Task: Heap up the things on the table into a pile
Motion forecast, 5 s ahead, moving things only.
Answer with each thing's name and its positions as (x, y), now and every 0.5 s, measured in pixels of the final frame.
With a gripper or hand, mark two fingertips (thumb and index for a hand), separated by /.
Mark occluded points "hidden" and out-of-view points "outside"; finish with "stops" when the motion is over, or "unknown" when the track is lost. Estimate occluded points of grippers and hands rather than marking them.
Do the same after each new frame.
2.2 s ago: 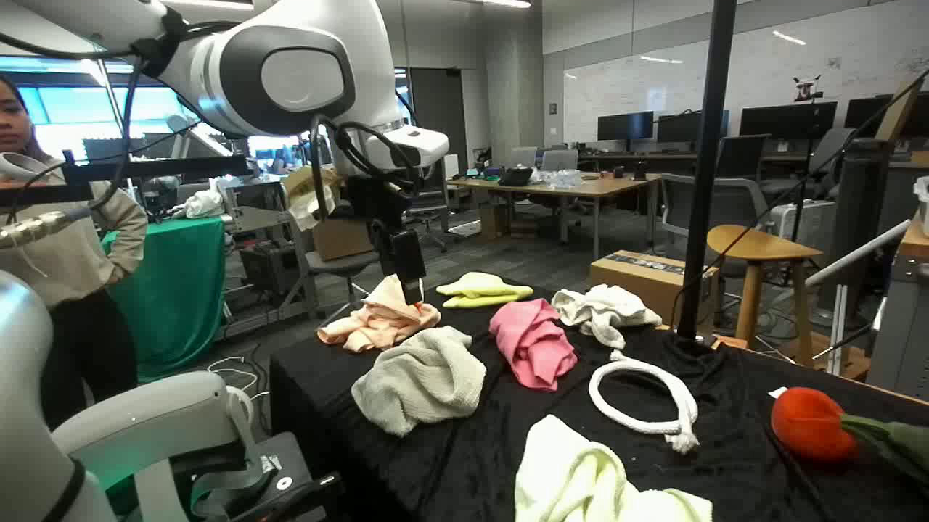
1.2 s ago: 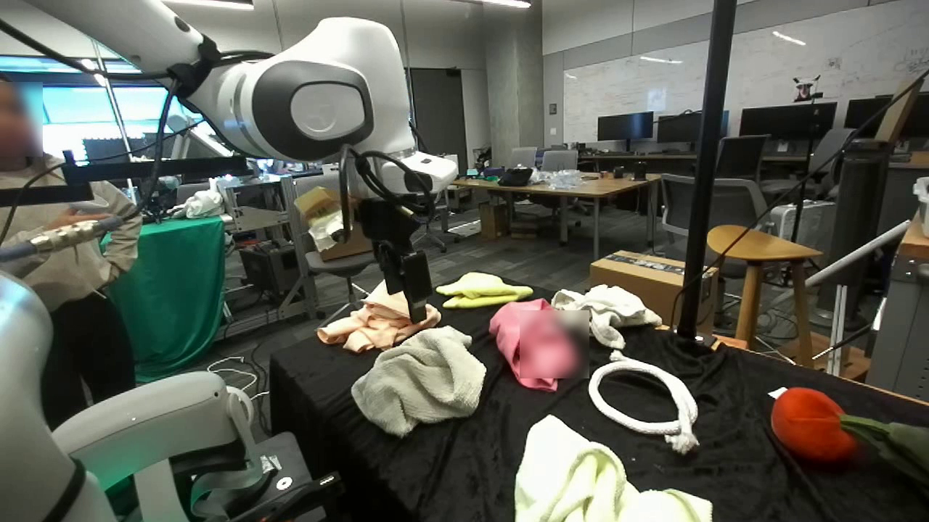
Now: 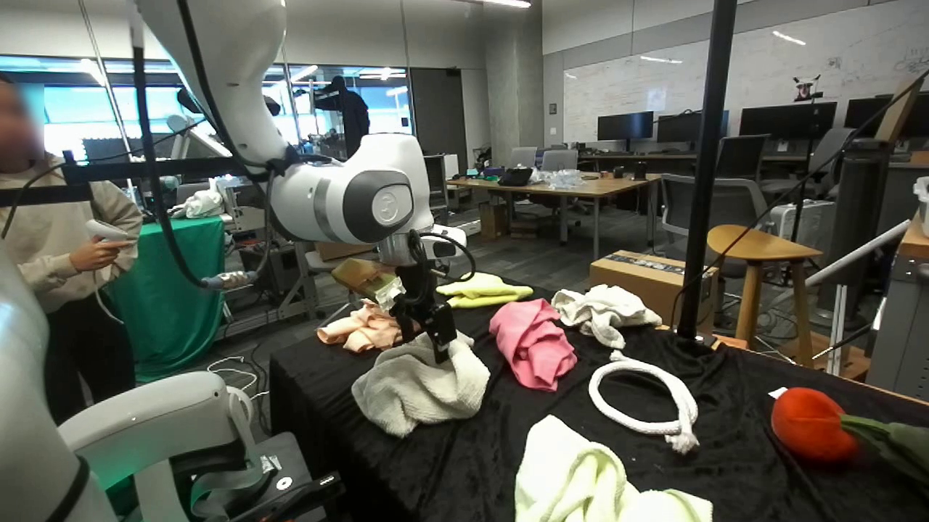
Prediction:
cream knitted towel: (422, 383) (426, 385) (428, 387) (427, 384) (447, 362) (510, 318) (584, 304) (652, 315) (680, 393) stops
human hand (holding controller) on the left: (115, 239)/(133, 244) (108, 241)/(127, 246) (101, 240)/(119, 246) (84, 221)/(104, 228) (52, 204)/(70, 210) (87, 195)/(108, 201) (117, 216)/(138, 221) (138, 234)/(159, 239) (142, 229)/(163, 235) (179, 226)/(201, 232) (209, 234)/(231, 240)
human hand on the right: outside outside outside outside outside (125, 280)/(131, 290) (89, 192)/(85, 187) (57, 117)/(46, 99) (57, 122)/(45, 104) (77, 134)/(72, 116) outside
gripper: (441, 358)/(410, 340) (456, 368)/(423, 354) (452, 376)/(433, 367) (438, 368)/(433, 365) (461, 337)/(457, 335) (519, 292)/(515, 289) (584, 258)/(580, 256) (662, 270)/(655, 267) (690, 285)/(657, 272) (631, 277)/(595, 265) (573, 282)/(540, 274)

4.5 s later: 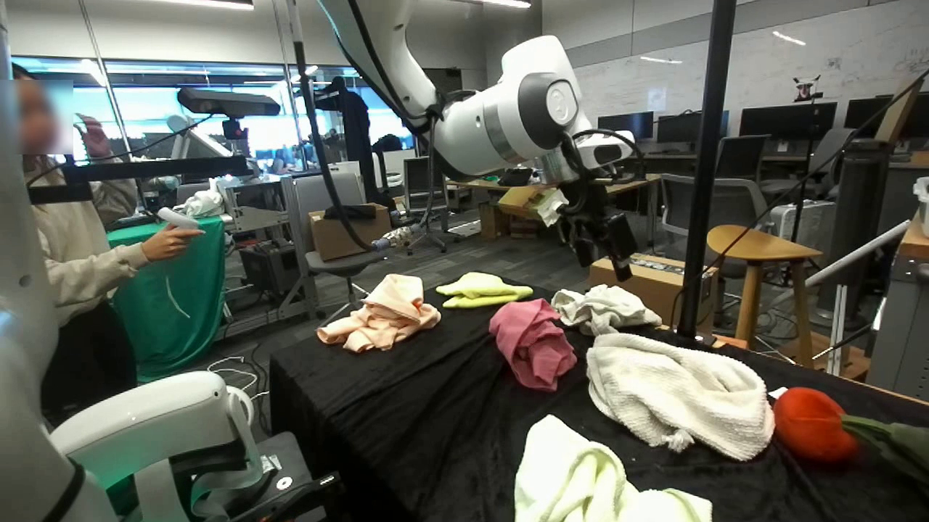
human hand (holding controller) on the left: (181, 226)/(203, 232) (211, 234)/(233, 240) (213, 247)/(234, 252) (212, 260)/(234, 263) (211, 277)/(231, 278) (213, 286)/(235, 289) (209, 280)/(229, 284) (204, 269)/(225, 276) (156, 239)/(177, 246) (106, 208)/(126, 215) (87, 202)/(108, 208)
human hand on the right: (81, 135)/(78, 116) outside outside outside (120, 306)/(128, 315) (119, 306)/(128, 316) (119, 306)/(128, 315) outside outside (155, 316)/(164, 326) (156, 316)/(165, 327)
gripper: (626, 278)/(590, 266) (572, 282)/(538, 274) (582, 283)/(547, 277) (594, 295)/(559, 287) (611, 305)/(575, 296) (623, 325)/(586, 315) (622, 325)/(596, 318) (608, 322)/(603, 320) (597, 316)/(593, 315) (612, 279)/(607, 279) (628, 272)/(623, 272)

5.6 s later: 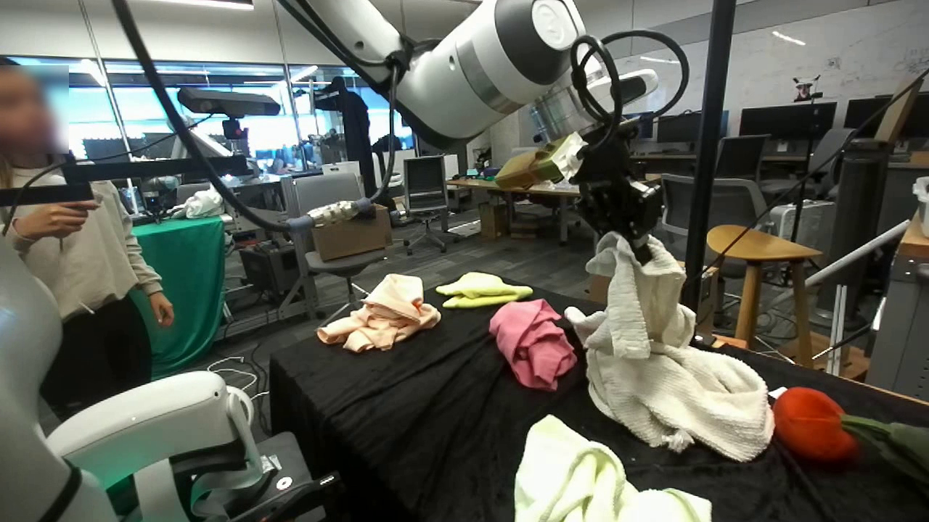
white towel: (634, 303) (636, 357) (637, 376) stops
human hand (holding controller) on the left: (74, 202)/(96, 207) (108, 203)/(130, 208) (141, 206)/(163, 212) (162, 211)/(182, 216) (181, 215)/(200, 219) (199, 215)/(218, 218) (212, 215)/(231, 218) (212, 223)/(232, 227) (212, 231)/(233, 235) stops
human hand on the right: (157, 316)/(165, 328) (155, 316)/(162, 327) (151, 317)/(158, 327) (146, 317)/(153, 327) (142, 315)/(149, 325) (137, 316)/(144, 326) (132, 317)/(139, 327) (130, 313)/(137, 322) (128, 310)/(135, 318) stops
gripper: (645, 261)/(639, 260) (626, 268)/(604, 267) (596, 263)/(554, 262) (522, 275)/(487, 275) (490, 286)/(458, 285) (485, 284)/(455, 283) (475, 273)/(446, 274) (474, 278)/(447, 276) (479, 282)/(454, 276) (482, 293)/(459, 282) (485, 295)/(465, 282)

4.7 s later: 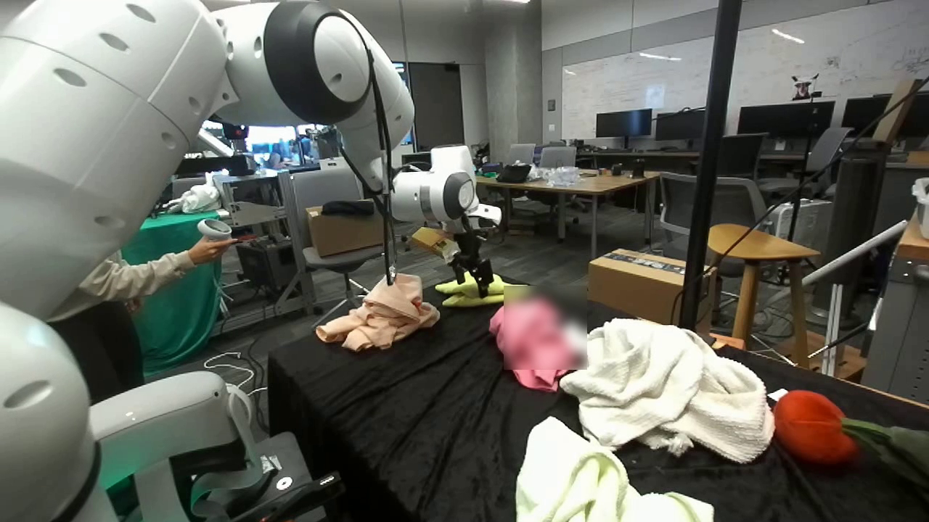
yellow-green cloth: (482, 291) (482, 291) (480, 291) (479, 290) (477, 288) (472, 286) (470, 281) (483, 266) (518, 260) (548, 266) (574, 279)
human hand (holding controller) on the left: (213, 236)/(237, 241) (215, 236)/(238, 241) (216, 238)/(238, 241) (215, 239)/(236, 242) (214, 240)/(235, 244) (212, 238)/(232, 243) (203, 229)/(225, 232) (175, 218)/(196, 220) (143, 218)/(167, 218) (109, 218)/(134, 218) (74, 218)/(98, 220)
human hand on the right: (128, 307)/(135, 315) (129, 307)/(137, 315) (131, 307)/(138, 315) (131, 307)/(138, 315) (131, 307)/(138, 315) (132, 305)/(139, 313) (135, 302)/(142, 310) (144, 303)/(153, 313) (151, 311)/(160, 321) (154, 316)/(163, 326) (155, 318)/(164, 329)
gripper: (483, 296)/(462, 283) (485, 294)/(465, 279) (481, 293)/(461, 278) (476, 292)/(457, 275) (475, 292)/(465, 282) (469, 286)/(466, 284) (464, 275)/(462, 273) (482, 254)/(480, 251) (512, 236)/(510, 233) (526, 237)/(524, 234) (551, 250)/(548, 247)

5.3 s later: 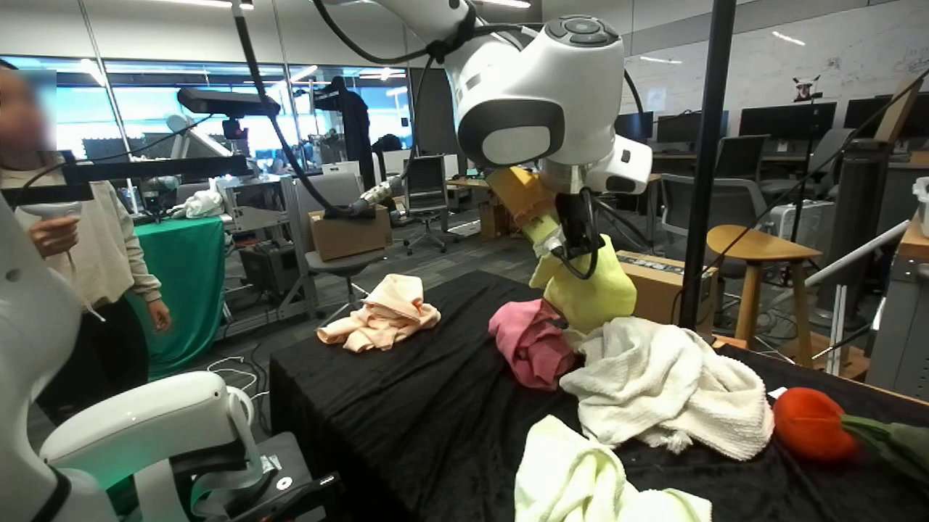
yellow-green cloth: (588, 286) (609, 302) (604, 322) (585, 345) (570, 357) stops
human hand (holding controller) on the left: (55, 218)/(78, 220) (59, 223)/(84, 227) (64, 226)/(90, 230) (67, 221)/(93, 225) (80, 229)/(107, 232) (89, 249)/(118, 252) (98, 276)/(126, 277) (106, 303)/(135, 305) (106, 330)/(136, 331) (104, 340)/(134, 342) (101, 346)/(130, 349)
human hand on the right: (155, 319)/(164, 331) (156, 319)/(164, 331) (156, 319)/(165, 331) (155, 321)/(165, 332) (155, 324)/(164, 335) (151, 331)/(160, 343) (139, 340)/(151, 352) (139, 337)/(151, 349) (145, 336)/(157, 347) stops
gripper: (572, 258)/(569, 254) (598, 285)/(594, 281) (600, 322)/(594, 318) (619, 325)/(588, 304) (652, 304)/(607, 279) (693, 288)/(644, 264) (740, 299)/(685, 272) (806, 328)/(736, 298) (831, 365)/(758, 329) (844, 399)/(770, 358) (838, 416)/(766, 372)

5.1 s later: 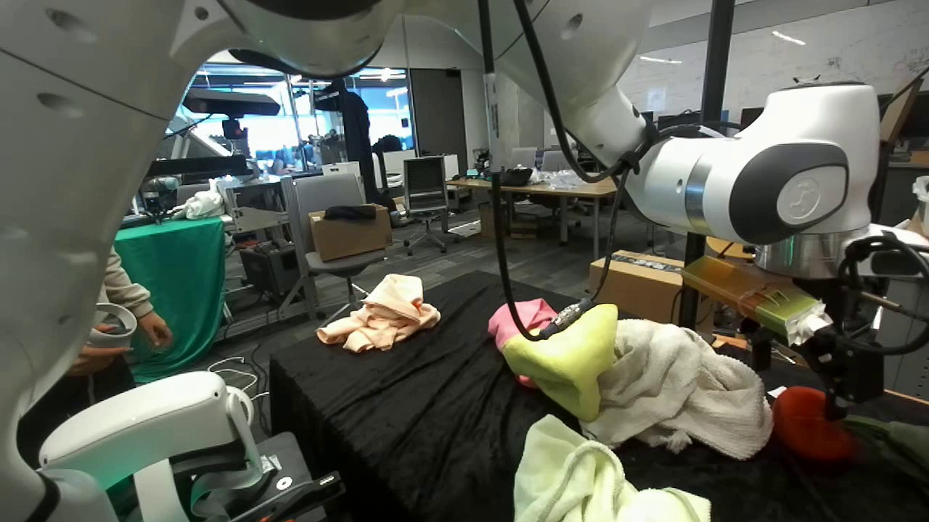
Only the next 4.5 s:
human hand (holding controller) on the left: (100, 347)/(129, 349) (107, 348)/(136, 351) (110, 349)/(142, 356) (110, 351)/(143, 357) (110, 355)/(143, 360) (105, 374)/(137, 380) (89, 384)/(122, 389) (90, 382)/(123, 386) (96, 361)/(125, 365) (100, 338)/(120, 339)
gripper: (835, 418)/(764, 373) (814, 422)/(748, 377) (812, 427)/(746, 381) (812, 431)/(746, 386) (828, 414)/(761, 370) (832, 427)/(765, 380) (862, 451)/(792, 398) (874, 459)/(804, 405) (846, 446)/(814, 420) (819, 424)/(806, 415)

